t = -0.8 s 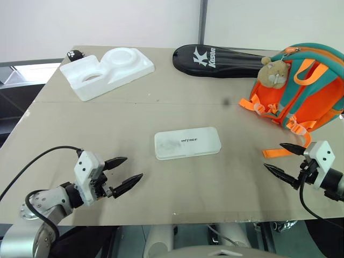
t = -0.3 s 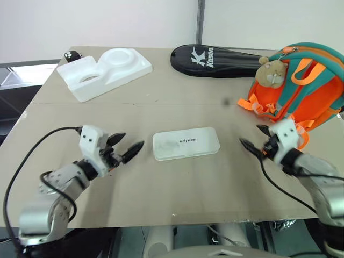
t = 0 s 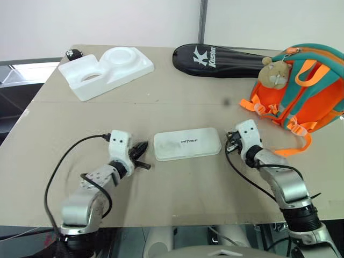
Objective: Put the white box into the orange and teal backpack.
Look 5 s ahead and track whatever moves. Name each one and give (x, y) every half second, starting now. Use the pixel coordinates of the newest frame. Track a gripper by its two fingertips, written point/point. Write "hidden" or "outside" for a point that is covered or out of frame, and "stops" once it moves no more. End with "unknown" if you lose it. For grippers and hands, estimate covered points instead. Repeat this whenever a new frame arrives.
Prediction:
white flat box: (188, 144) (188, 147) (189, 147) (186, 146) (180, 144) (182, 129) (174, 114) (140, 92) (131, 86) (140, 90) (152, 97)
orange and teal backpack: (301, 87) (301, 87) (301, 87) (301, 87) (301, 87) (301, 87) (298, 83) (247, 92) (225, 98) (228, 100) (230, 102)
tan plush keychain: (273, 74) (273, 74) (273, 74) (273, 74) (273, 74) (273, 74) (263, 65) (215, 83) (196, 97) (200, 102) (202, 106)
left gripper: (147, 141)/(148, 142) (156, 140)/(157, 143) (151, 147)/(149, 149) (158, 148)/(155, 150) (173, 144)/(170, 147) (177, 131)/(174, 134) (170, 117)/(168, 120) (138, 98)/(137, 103) (130, 95)/(127, 100) (138, 100)/(135, 104) (149, 106)/(145, 111)
right gripper: (228, 134)/(226, 137) (221, 141)/(220, 144) (221, 139)/(220, 142) (224, 132)/(222, 137) (230, 123)/(224, 130) (284, 95)/(269, 98) (274, 80)/(266, 81) (228, 86)/(228, 89) (210, 101)/(214, 104) (216, 112)/(219, 115) (217, 114)/(220, 116)

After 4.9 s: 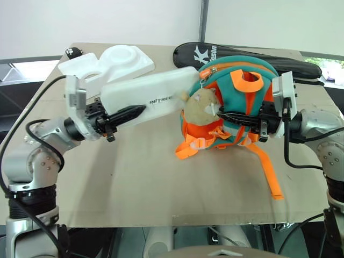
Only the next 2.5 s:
orange and teal backpack: (230, 102) (231, 102) (232, 101) (233, 100) (232, 95) (230, 89)
tan plush keychain: (202, 106) (202, 105) (203, 104) (204, 102) (188, 109) (164, 125)
left gripper: (146, 106)/(142, 111) (160, 106)/(156, 111) (175, 106)/(170, 110) (196, 105)/(191, 109) (196, 112)/(192, 116) (170, 128)/(167, 131)
right gripper: (217, 114)/(220, 116) (218, 113)/(221, 115) (220, 111)/(223, 114) (222, 110)/(224, 113) (234, 100)/(237, 103) (250, 85)/(253, 88)

